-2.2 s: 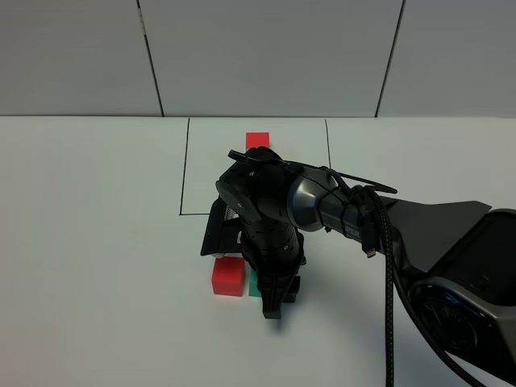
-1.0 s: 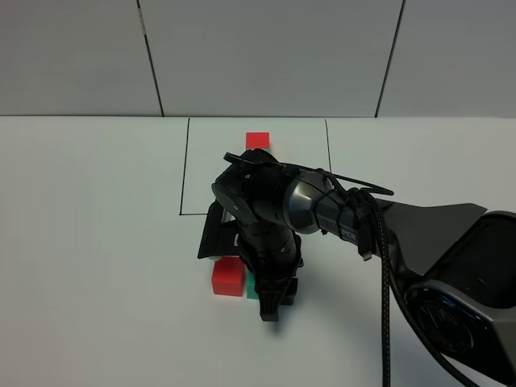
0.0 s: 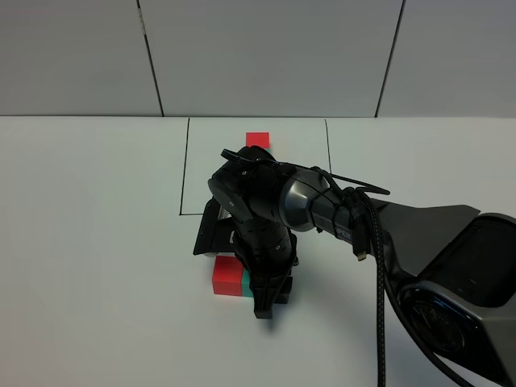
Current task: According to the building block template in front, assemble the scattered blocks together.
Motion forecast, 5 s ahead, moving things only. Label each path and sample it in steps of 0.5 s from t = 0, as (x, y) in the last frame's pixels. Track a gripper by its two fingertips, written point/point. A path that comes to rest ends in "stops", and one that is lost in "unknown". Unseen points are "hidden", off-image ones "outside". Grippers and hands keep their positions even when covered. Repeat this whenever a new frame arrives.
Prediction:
black robot gripper: (260, 293)/(260, 267) (261, 303)/(261, 256) (299, 248)/(313, 213) (338, 193)/(365, 171) (367, 151)/(405, 139) outside outside outside outside outside outside

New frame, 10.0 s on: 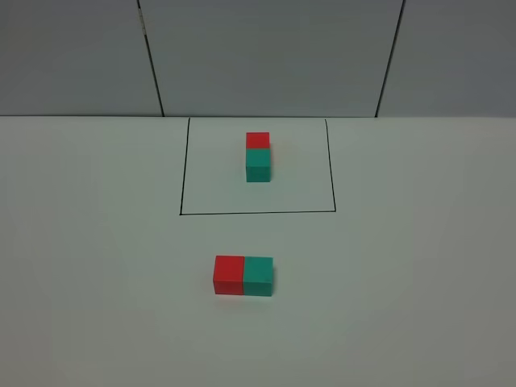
black robot gripper: outside outside outside (463, 245)/(480, 207) (381, 277)/(391, 232) (326, 283)/(335, 236) (273, 284)/(282, 236) (247, 290)/(256, 241) (234, 296)/(243, 247) (235, 297)/(244, 249) (239, 301)/(247, 253)

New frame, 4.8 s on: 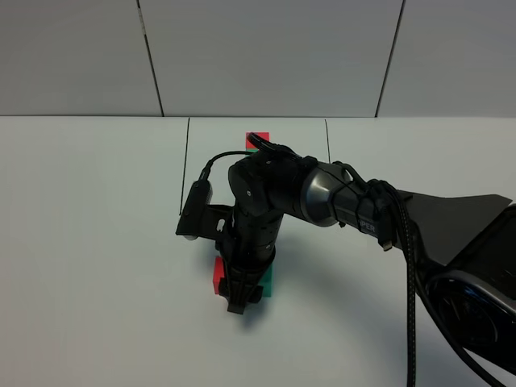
green cube: (258, 276) (258, 276) (257, 279) (260, 284) (258, 277) (250, 258) (248, 257) (254, 266) stops
black robot gripper: (239, 301)/(247, 252) (240, 301)/(247, 254) (240, 292)/(245, 262) (241, 292)/(251, 268) (236, 281)/(257, 258) (229, 257)/(264, 246) (228, 252)/(268, 252) (234, 261)/(273, 262) (237, 265)/(275, 266) (237, 265)/(275, 266) (227, 264)/(275, 268)

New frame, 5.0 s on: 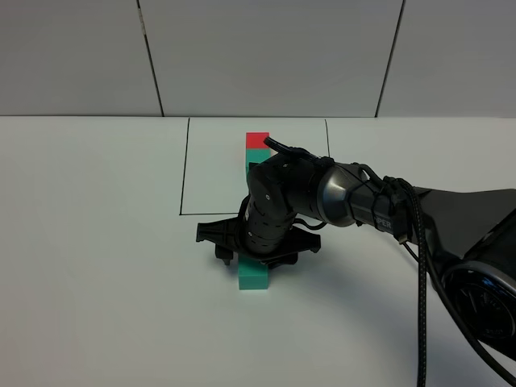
black robot gripper: (227, 264)/(275, 268) (229, 254)/(278, 256) (233, 239)/(283, 238) (243, 221)/(294, 217) (269, 195)/(322, 187) (313, 156)/(370, 145) (386, 123)/(444, 111) (491, 113)/(514, 105) outside outside outside

